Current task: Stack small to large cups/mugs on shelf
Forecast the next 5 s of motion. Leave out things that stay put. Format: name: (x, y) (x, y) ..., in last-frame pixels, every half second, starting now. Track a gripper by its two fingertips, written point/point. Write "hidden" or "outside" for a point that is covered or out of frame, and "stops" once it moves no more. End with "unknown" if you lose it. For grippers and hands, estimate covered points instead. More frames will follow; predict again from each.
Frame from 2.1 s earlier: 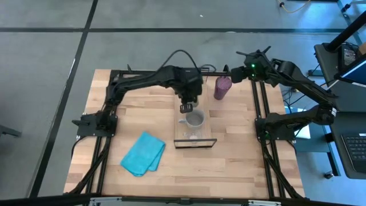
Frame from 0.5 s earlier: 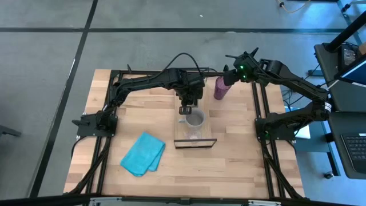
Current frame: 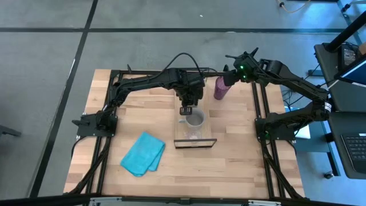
robot's left gripper: (192, 104)/(192, 105) (194, 103)/(194, 105) (196, 101)/(196, 103) (191, 95)/(191, 97) (184, 97)/(184, 98) (180, 101)/(180, 103) (183, 98)/(183, 100) (186, 98)/(186, 100) (181, 96)/(182, 98) (179, 94)/(179, 96) (175, 95)/(176, 97)
robot's right gripper: (231, 74)/(237, 72) (231, 74)/(237, 72) (231, 74)/(237, 72) (231, 75)/(237, 73) (234, 77)/(240, 75) (234, 75)/(240, 73) (233, 75)/(239, 73) (233, 75)/(239, 73) (232, 77)/(238, 75) (232, 84)/(238, 82) (226, 85)/(231, 83)

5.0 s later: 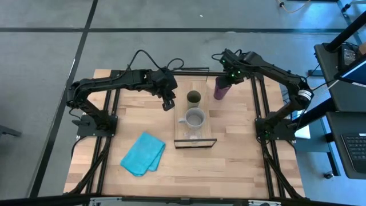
tall purple cup: (222, 88) (220, 88) (220, 88) (219, 88) (219, 88) (218, 85) (212, 72) (203, 72) (197, 78) (194, 82) (193, 82)
robot's right gripper: (226, 85)/(231, 83) (227, 84)/(233, 82) (224, 83)/(230, 81) (223, 84)/(228, 82) (223, 84)/(227, 83) (224, 82)/(224, 82) (222, 68)/(222, 68) (210, 67)/(210, 67) (203, 72)/(203, 72) (198, 76)/(198, 76) (198, 77)/(198, 76)

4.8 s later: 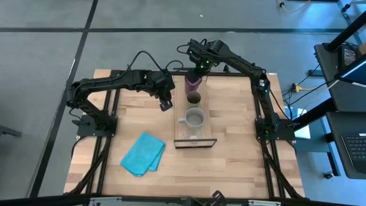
robot's left gripper: (171, 96)/(171, 97) (171, 96)/(171, 97) (171, 96)/(171, 97) (171, 96)/(171, 97) (171, 96)/(171, 97) (172, 98)/(173, 99) (182, 92)/(182, 94) (164, 108)/(164, 110) (140, 95)/(140, 97) (137, 105)/(137, 107) (132, 114)/(131, 116)
robot's right gripper: (197, 76)/(198, 76) (198, 74)/(198, 74) (198, 76)/(198, 76) (197, 76)/(197, 75) (197, 77)/(200, 75) (206, 64)/(209, 62) (217, 70)/(218, 67) (196, 116)/(195, 112) (262, 105)/(259, 102) (272, 123)/(267, 118) (263, 121)/(260, 117)

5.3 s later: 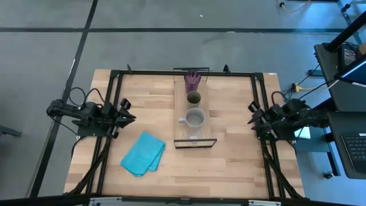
robot's left gripper: (136, 117)/(135, 119) (138, 116)/(138, 117) (142, 113)/(141, 115) (143, 110)/(142, 112) (146, 112)/(146, 114) stops
robot's right gripper: (252, 128)/(249, 123) (249, 128)/(247, 123) (243, 127)/(240, 122) (238, 130)/(236, 126) (234, 132)/(232, 127) stops

